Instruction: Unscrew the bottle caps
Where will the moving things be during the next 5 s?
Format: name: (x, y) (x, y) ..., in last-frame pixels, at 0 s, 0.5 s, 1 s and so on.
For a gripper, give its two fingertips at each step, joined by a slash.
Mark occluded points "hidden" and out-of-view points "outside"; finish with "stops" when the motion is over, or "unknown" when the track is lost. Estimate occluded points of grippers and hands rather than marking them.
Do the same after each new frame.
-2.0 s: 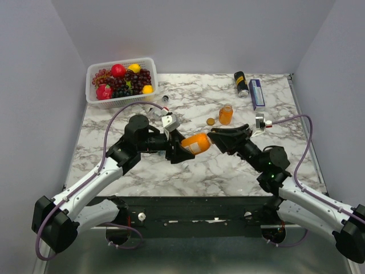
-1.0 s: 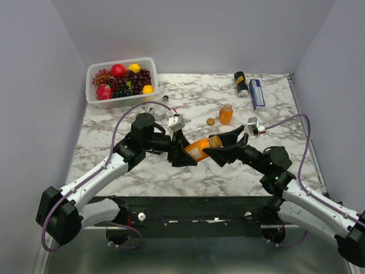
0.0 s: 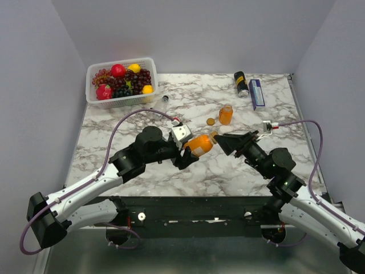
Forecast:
orange juice bottle: (200, 145) (198, 142) (197, 140) (198, 141) (198, 143) (194, 138) (185, 127) (183, 125) (184, 125) (185, 126) (189, 132)
gold bottle cap: (214, 137) (210, 135) (209, 134) (209, 134) (209, 135) hidden hidden hidden hidden hidden (210, 146)
robot's left gripper: (191, 144)/(199, 157) (186, 141)/(196, 154) (184, 141)/(194, 153) (185, 142)/(194, 154) (185, 143)/(195, 155) (189, 147)/(197, 160) (169, 128)/(181, 138) (171, 130)/(183, 139) (171, 130)/(183, 140) (172, 131)/(184, 140) (177, 134)/(187, 144)
robot's right gripper: (215, 135)/(223, 134) (210, 130)/(215, 132) (207, 129)/(211, 130) (205, 129)/(209, 130) (205, 129)/(208, 129) (215, 117)/(219, 116) (213, 139)/(220, 139) (210, 149)/(218, 149) (207, 142)/(215, 143) (204, 138)/(216, 140) (204, 130)/(218, 129)

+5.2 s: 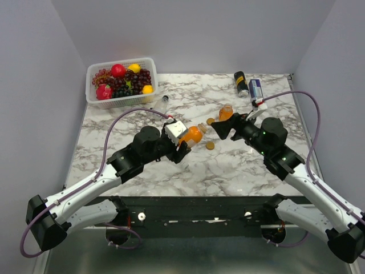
orange juice bottle: (192, 136) (197, 144) (206, 140) (218, 134) (229, 139) (229, 140) (233, 140) (235, 140) stops
robot's left gripper: (181, 138)/(191, 149) (189, 144)/(197, 157) (190, 145)/(197, 158) (175, 131)/(191, 146) (171, 131)/(188, 144) (171, 131)/(188, 144) (168, 129)/(185, 141) (153, 121)/(171, 130) (143, 108)/(160, 113) (150, 103)/(165, 108) (154, 110)/(163, 113)
robot's right gripper: (212, 124)/(225, 121) (204, 139)/(211, 133) (205, 140)/(208, 137) (222, 130)/(229, 129) (230, 134)/(238, 133) (228, 133)/(236, 133) (225, 132)/(239, 131) (225, 128)/(242, 128) (225, 130)/(241, 128) (229, 135)/(244, 132) (228, 136)/(243, 133)

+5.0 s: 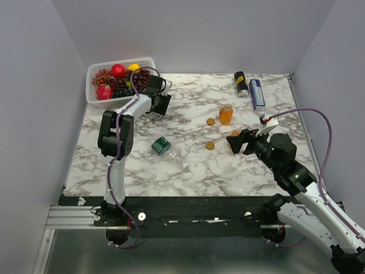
clear plastic bottle with loose label: (159, 108) hidden (193, 142) (193, 143) (194, 145) (194, 147) (194, 155) (195, 161) (194, 150) (193, 146) (194, 147)
black bottle cap: hidden hidden (202, 129) (203, 130) (204, 132) (204, 134) (204, 142) (204, 149) (202, 137) (200, 133) (202, 134)
robot's left gripper: (154, 110)/(163, 113) (162, 106)/(172, 112) (176, 134)/(187, 144) (185, 146)/(195, 157) (186, 146)/(195, 158) (187, 149)/(196, 160) (194, 160)/(197, 172) (197, 169)/(197, 180) (192, 150)/(197, 161) (187, 149)/(195, 158) (188, 150)/(196, 159)
robot's right gripper: (228, 136)/(243, 133) (223, 138)/(237, 135) (215, 129)/(221, 128) (204, 129)/(209, 129) (204, 129)/(206, 129) (203, 131)/(205, 130) (202, 144)/(202, 139) (203, 154)/(203, 148) (206, 149)/(210, 138) (203, 140)/(209, 136) (198, 138)/(205, 135)

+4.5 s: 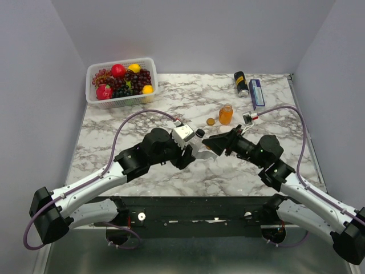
clear plastic bottle with loose label: (193, 146) (194, 147) (195, 149) (196, 150) (197, 150) (198, 153) (199, 159) (197, 150) (193, 146) (194, 147) (195, 148)
robot's left gripper: (187, 149)/(195, 158) (188, 150)/(196, 159) (188, 152)/(196, 162) (189, 153)/(197, 163) (190, 154)/(198, 164) (197, 156)/(202, 167) (200, 162)/(202, 172) (191, 152)/(197, 161) (187, 150)/(195, 159) (188, 152)/(196, 161) (190, 153)/(198, 162)
robot's right gripper: (203, 140)/(209, 136) (198, 138)/(205, 135) (197, 138)/(204, 135) (195, 138)/(202, 135) (197, 136)/(200, 135) (203, 138)/(204, 135) (205, 150)/(205, 140) (211, 139)/(218, 133) (203, 140)/(209, 137) (199, 139)/(204, 136) (197, 137)/(202, 135)

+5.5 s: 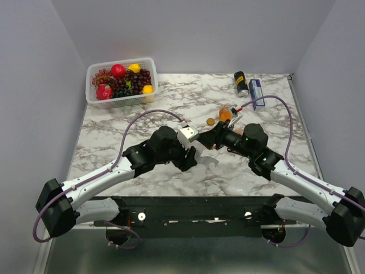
clear plastic bottle with loose label: (196, 149) (196, 150) (200, 156) (200, 154) (194, 147) (193, 147) (193, 148) (194, 149) (196, 150) (198, 152) (196, 150)
black bottle cap: hidden hidden hidden (208, 141) (200, 135) (199, 135) (200, 136) hidden hidden hidden hidden
robot's left gripper: (190, 154)/(197, 163) (191, 155)/(198, 165) (201, 161)/(204, 171) (199, 160)/(203, 170) (190, 152)/(197, 161) (188, 152)/(196, 161) (188, 154)/(196, 162) (188, 155)/(196, 163) (189, 155)/(196, 164) (193, 156)/(200, 166) (199, 159)/(203, 169)
robot's right gripper: (194, 136)/(200, 134) (195, 136)/(199, 134) (202, 141)/(203, 137) (207, 145)/(209, 133) (211, 135)/(218, 131) (200, 139)/(206, 137) (197, 136)/(204, 134) (194, 136)/(201, 134) (191, 135)/(197, 133) (197, 133)/(200, 131) (211, 131)/(212, 128)

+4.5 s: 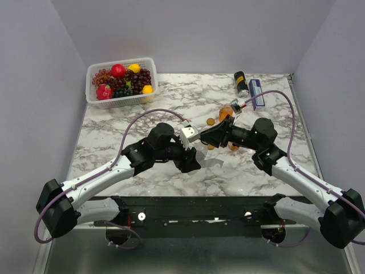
clear plastic bottle with loose label: (198, 152) (196, 149) (185, 137) (177, 129) (178, 130) (179, 131) (180, 131) (191, 148) (196, 156) (197, 158) (203, 160)
robot's left gripper: (196, 157)/(201, 167) (198, 159)/(203, 169) (176, 136)/(185, 143) (172, 134)/(182, 141) (173, 136)/(183, 142) (174, 136)/(183, 143) (174, 136)/(184, 143) (187, 146)/(194, 157) (193, 155)/(198, 167) (192, 158)/(198, 170) (191, 156)/(199, 172)
robot's right gripper: (199, 135)/(201, 133) (213, 130)/(215, 127) (222, 142)/(225, 141) (214, 164)/(219, 162) (208, 164)/(213, 163) (207, 161)/(214, 160) (203, 160)/(216, 157) (210, 141)/(221, 135) (202, 150)/(209, 142) (200, 151)/(205, 145) (206, 151)/(208, 149)

